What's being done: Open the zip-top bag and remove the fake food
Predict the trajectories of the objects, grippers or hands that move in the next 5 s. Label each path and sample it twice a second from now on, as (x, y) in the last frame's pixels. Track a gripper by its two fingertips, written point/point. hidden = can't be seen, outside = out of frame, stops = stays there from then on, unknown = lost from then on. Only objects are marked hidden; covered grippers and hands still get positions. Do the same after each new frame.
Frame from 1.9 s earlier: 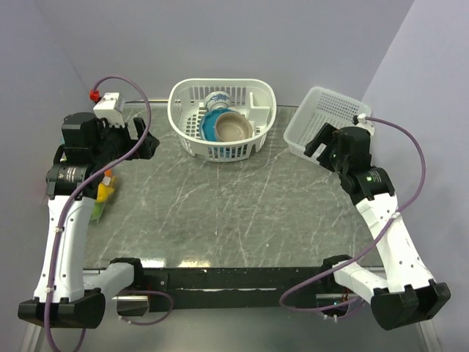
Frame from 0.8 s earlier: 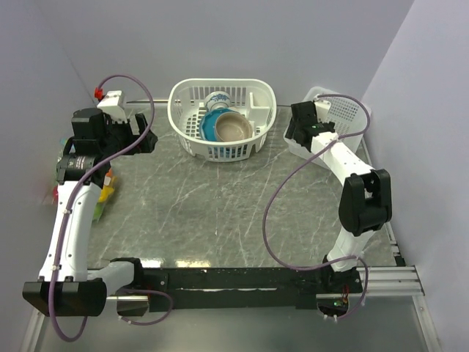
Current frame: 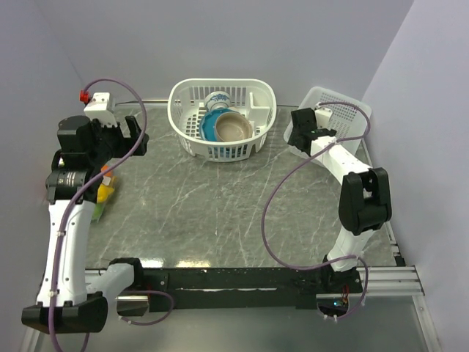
shallow white perforated basket: (328, 129) (323, 138) (311, 159) (299, 178) (282, 198) (270, 210) stops
clear zip-top bag of fake food: (86, 189) (86, 189) (86, 189) (86, 189) (86, 189) (86, 189) (98, 185) (129, 174) (146, 186) (163, 199) (164, 200)
green toy cucumber: hidden hidden hidden hidden hidden hidden (77, 169) (118, 152) (155, 161) (174, 175) (174, 175)
yellow toy bananas: hidden hidden hidden hidden hidden hidden hidden hidden (159, 176) (176, 190) (175, 192)
toy orange: (103, 172) (103, 172) (103, 172) (103, 172) (103, 172) (103, 172) (114, 171) (145, 168) (161, 194) (177, 210) (173, 212)
robot's left gripper: (119, 135)/(148, 135) (121, 141)/(149, 141) (76, 149)/(106, 138) (57, 160)/(85, 146) (50, 163)/(77, 149) (56, 169)/(81, 156) (82, 168)/(83, 168) (122, 156)/(122, 156) (147, 171)/(147, 171) (162, 181)/(162, 181) (162, 180)/(162, 180)
robot's right gripper: (300, 143)/(322, 151) (300, 144)/(320, 151) (293, 177)/(310, 184) (270, 207)/(289, 212) (246, 235)/(265, 237) (241, 240)/(260, 242) (245, 227)/(264, 230) (245, 224)/(265, 227) (211, 203)/(234, 198) (180, 205)/(197, 194) (182, 198)/(185, 197)

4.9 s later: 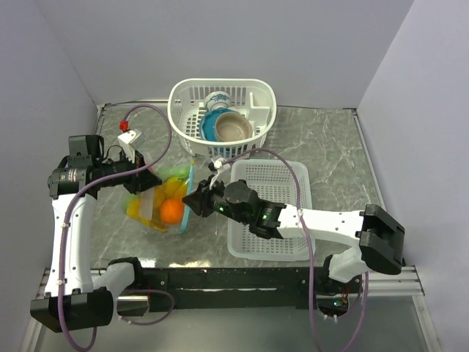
clear zip-top bag of fake food: (161, 199) (179, 207) (185, 217) (190, 222) (191, 230) (192, 219) stops
green toy cucumber: (173, 173) (185, 185) (188, 191) (187, 195) (186, 200) (187, 195) (186, 196) (184, 198) (185, 200) stops
yellow toy bananas: (174, 191) (178, 199) (182, 208) (184, 214) (187, 220) (192, 211) (195, 211) (197, 212) stops
toy orange: (171, 211) (181, 221) (190, 230) (193, 236) (195, 243) (204, 230) (207, 227) stops
robot's left gripper: (162, 181)/(162, 181) (158, 172)/(172, 184) (170, 171)/(174, 194) (172, 171)/(176, 198) (182, 178)/(182, 204) (184, 185)/(184, 190) (183, 187)/(183, 188) (183, 187)/(183, 188) (184, 188)/(184, 189) (185, 189)/(185, 201) (186, 194)/(186, 194)
robot's right gripper: (182, 199)/(185, 197) (182, 203)/(182, 203) (190, 211)/(190, 211) (191, 214)/(191, 214) (190, 220)/(190, 220) (199, 207)/(199, 207) (196, 192)/(203, 183) (188, 194)/(193, 184) (187, 193)/(187, 192) stops

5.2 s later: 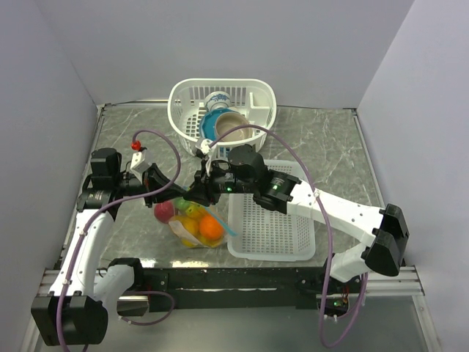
clear zip-top bag of fake food: (193, 219) (193, 219) (193, 219) (193, 219) (192, 214) (178, 197) (166, 183) (152, 169) (191, 206) (194, 210) (190, 202)
green toy cucumber: (184, 202) (184, 202) (184, 202) (184, 202) (182, 199) (164, 182) (151, 170) (141, 160) (189, 202) (203, 220) (209, 225)
yellow toy bananas: (197, 213) (197, 213) (197, 213) (197, 213) (196, 209) (180, 192) (167, 177) (155, 162) (204, 200) (210, 203) (207, 197)
toy orange: (211, 227) (211, 227) (211, 227) (211, 227) (210, 223) (196, 207) (183, 190) (169, 168) (207, 215) (211, 217) (205, 211)
robot's left gripper: (186, 193)/(186, 193) (186, 193)/(186, 193) (186, 193)/(186, 193) (186, 193)/(186, 193) (186, 190)/(186, 190) (161, 162)/(161, 162) (150, 154)/(150, 154) (145, 150)/(145, 150) (175, 188)/(176, 196) (160, 172)/(167, 191) (161, 180)/(167, 194)
robot's right gripper: (183, 197)/(186, 191) (185, 191)/(187, 187) (185, 192)/(187, 188) (186, 191)/(187, 190) (199, 198)/(200, 197) (211, 208)/(212, 207) (213, 208)/(213, 207) (213, 205)/(221, 198) (208, 187)/(217, 182) (215, 209)/(223, 205) (224, 209)/(232, 206)

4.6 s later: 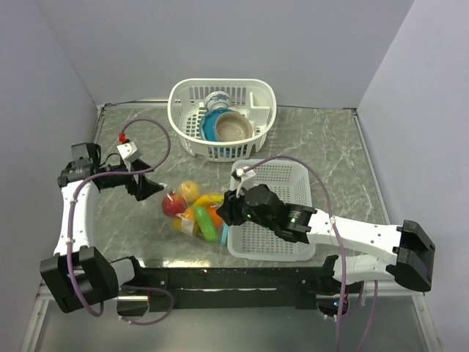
clear zip-top bag of fake food: (194, 210) (189, 199) (184, 188) (172, 186) (162, 189) (162, 193) (160, 194) (162, 195) (163, 196) (162, 196) (159, 195)
green toy cucumber: (205, 224) (210, 225) (215, 227) (214, 226) hidden hidden hidden (256, 187) (277, 200) (288, 210) hidden
yellow toy bananas: (211, 203) (205, 195) (199, 188) (189, 181) (183, 185) (187, 197) (188, 199) (192, 202) (195, 203) (191, 201) (187, 196)
toy orange: (212, 217) (202, 209) (193, 202) (183, 193) (177, 194) (180, 202) stops
robot's left gripper: (154, 170)/(164, 186) (164, 182)/(169, 195) (166, 165)/(166, 165) (158, 179)/(158, 179) (137, 184)/(137, 184) (140, 193)/(140, 193) (138, 194)/(138, 194) (138, 196)/(138, 196) (141, 194)/(141, 194) (139, 196)/(139, 196) (137, 198)/(137, 198)
robot's right gripper: (217, 211)/(224, 206) (225, 210)/(233, 206) (225, 213)/(232, 209) (205, 210)/(215, 204) (198, 231)/(210, 224) (207, 226)/(222, 219) (213, 230)/(224, 226) (230, 190)/(243, 189) (223, 199)/(248, 195) (195, 213)/(216, 203) (198, 207)/(214, 200)

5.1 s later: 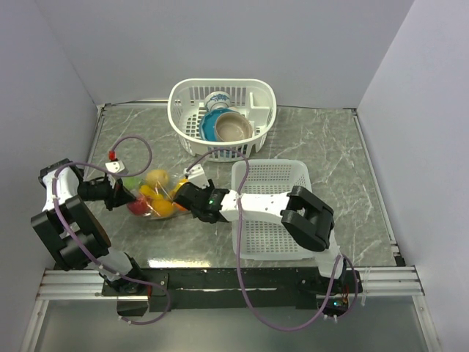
shallow white perforated basket: (274, 210) (274, 210) (274, 210) (274, 210) (274, 210) (275, 210) (275, 210) (281, 215) stops
green toy cucumber: hidden hidden hidden (288, 216) (287, 218) (287, 218) (287, 218) (294, 227) stops
yellow toy bananas: (187, 194) (193, 180) (231, 190) (268, 203) (266, 205) (266, 203) (267, 203) (275, 208) stops
toy orange: (182, 201) (195, 197) (218, 181) (240, 164) hidden (237, 169) stops
robot's left gripper: (136, 198)/(136, 198) (132, 199)/(132, 199) (132, 199)/(132, 199) (133, 199)/(133, 199) (133, 202)/(133, 202) (134, 204)/(134, 204) (134, 204)/(134, 204) (134, 204)/(134, 204) (132, 206)/(132, 206) stops
robot's right gripper: (199, 206)/(211, 201) (209, 201)/(213, 199) (245, 191)/(250, 190) (246, 173)/(274, 174) (201, 167)/(224, 160) (227, 167)/(250, 162) (238, 158)/(261, 155) (252, 161)/(275, 162) (236, 150)/(259, 143) (235, 168)/(256, 158) (231, 173)/(251, 163)

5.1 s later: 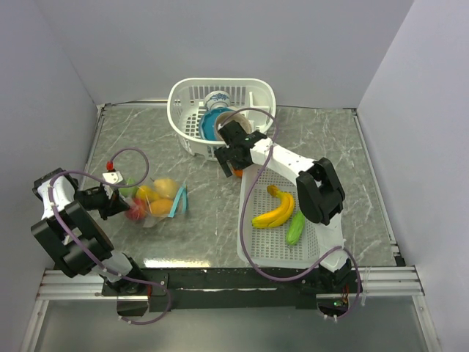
clear zip-top bag of fake food: (155, 201) (155, 201) (155, 201) (155, 201) (153, 202) (153, 201) (158, 196) (164, 194) (168, 197) (169, 209) (172, 212)
toy orange: (240, 169) (233, 172) (228, 173) (226, 170) hidden hidden hidden hidden (271, 206) (272, 205) hidden
robot's left gripper: (130, 207)/(130, 207) (130, 207)/(130, 207) (130, 207)/(130, 207) (130, 208)/(130, 208) (128, 208)/(128, 208) (128, 209)/(128, 209) (128, 203)/(128, 203) (141, 195)/(141, 195) (129, 193)/(143, 207) (117, 198)/(135, 204) (131, 229)/(138, 229)
robot's right gripper: (230, 174)/(250, 164) (210, 187)/(228, 173) (205, 174)/(228, 165) (206, 203)/(230, 199) (217, 178)/(240, 176) (212, 175)/(233, 173) (217, 177)/(235, 174) (253, 191)/(275, 194) (236, 170)/(263, 173) (192, 168)/(218, 165) (202, 202)/(225, 195)

